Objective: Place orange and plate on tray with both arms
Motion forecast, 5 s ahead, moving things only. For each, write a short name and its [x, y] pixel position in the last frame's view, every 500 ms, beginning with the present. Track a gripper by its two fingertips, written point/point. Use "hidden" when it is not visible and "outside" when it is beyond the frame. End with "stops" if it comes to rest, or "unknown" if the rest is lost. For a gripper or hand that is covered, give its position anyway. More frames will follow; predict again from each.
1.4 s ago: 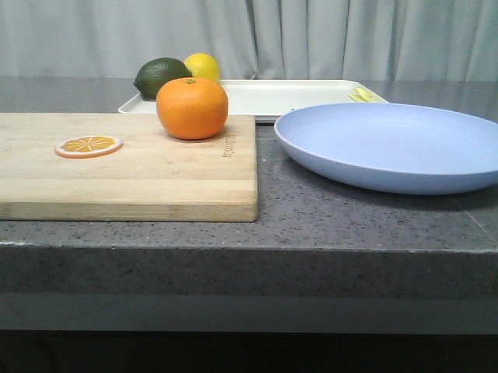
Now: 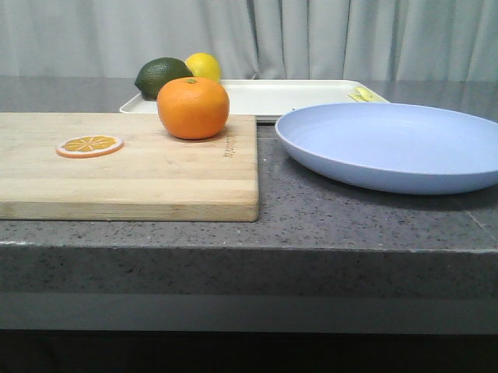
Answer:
whole orange: [192, 108] [192, 108] [192, 108] [192, 108] [192, 108] [192, 108] [214, 105] [264, 97] [315, 89] [375, 122] [383, 123]
robot's left gripper: outside outside outside outside [88, 50]/[148, 58] [174, 89]/[225, 98] [184, 123]/[232, 135] [187, 122]/[228, 132] [289, 74]/[335, 84] [372, 130]/[422, 147] [372, 109]/[435, 124]

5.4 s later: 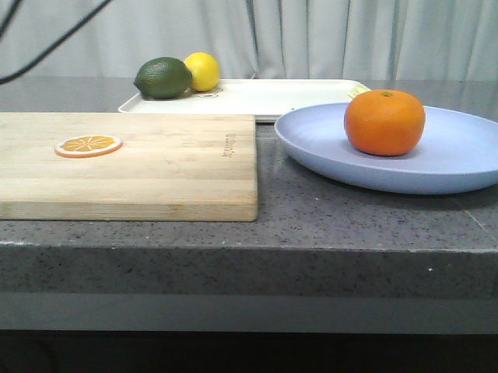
whole orange: [385, 123] [385, 123] [385, 123] [385, 123] [385, 123] [385, 123] [385, 123] [378, 120] [374, 117] [372, 115] [369, 112]
light blue plate: [395, 147] [395, 147] [395, 147] [395, 147] [395, 147] [395, 147] [395, 147] [390, 145] [386, 141] [384, 137] [382, 133]
robot's right gripper: outside outside outside outside outside outside [469, 135]/outside [459, 144]/[485, 167] [473, 155]/[478, 159] [474, 155]/[479, 160] [469, 153]/[474, 158]

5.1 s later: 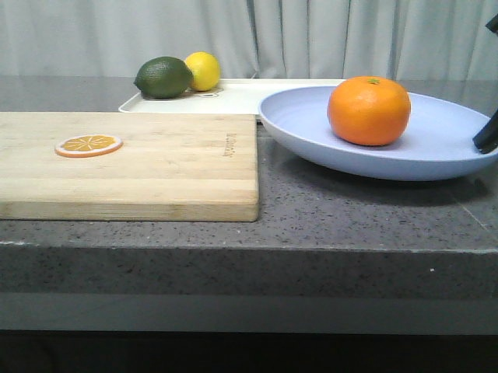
whole orange: [369, 111] [329, 86] [289, 60] [273, 56] [272, 68] [272, 78] stops
light blue plate: [381, 132] [337, 103] [293, 74] [276, 69] [276, 80] [277, 91] stops
robot's right gripper: [463, 152]/[468, 156] [388, 76]/[392, 80] [333, 78]/[336, 82] [325, 113]/[328, 116] [326, 113]/[329, 116] [321, 105]/[331, 117] [317, 64]/[338, 86] outside outside outside outside

